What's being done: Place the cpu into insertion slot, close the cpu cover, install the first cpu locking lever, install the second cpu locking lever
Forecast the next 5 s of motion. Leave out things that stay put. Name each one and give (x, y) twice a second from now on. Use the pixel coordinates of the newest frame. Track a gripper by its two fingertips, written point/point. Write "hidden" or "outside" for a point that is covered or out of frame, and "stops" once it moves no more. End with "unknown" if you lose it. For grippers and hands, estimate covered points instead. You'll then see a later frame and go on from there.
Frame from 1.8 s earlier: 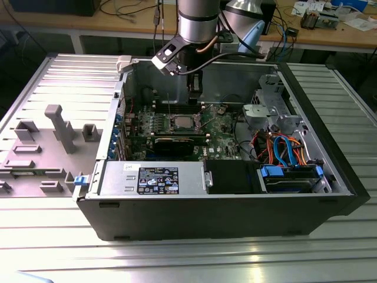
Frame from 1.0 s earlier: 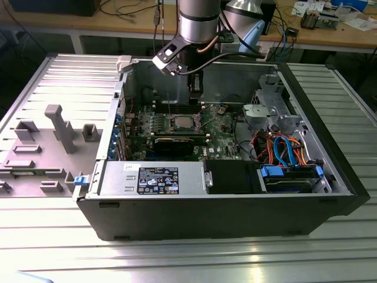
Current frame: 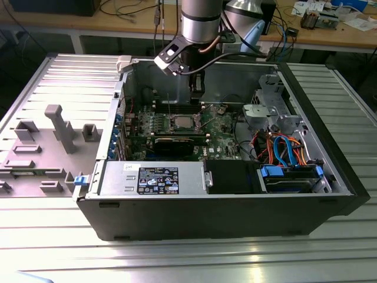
gripper: (194, 104)/(194, 104) (200, 104)/(200, 104) (202, 104)/(202, 104) (203, 104)/(203, 104) (205, 104)/(205, 104) (207, 104)/(207, 104) stops

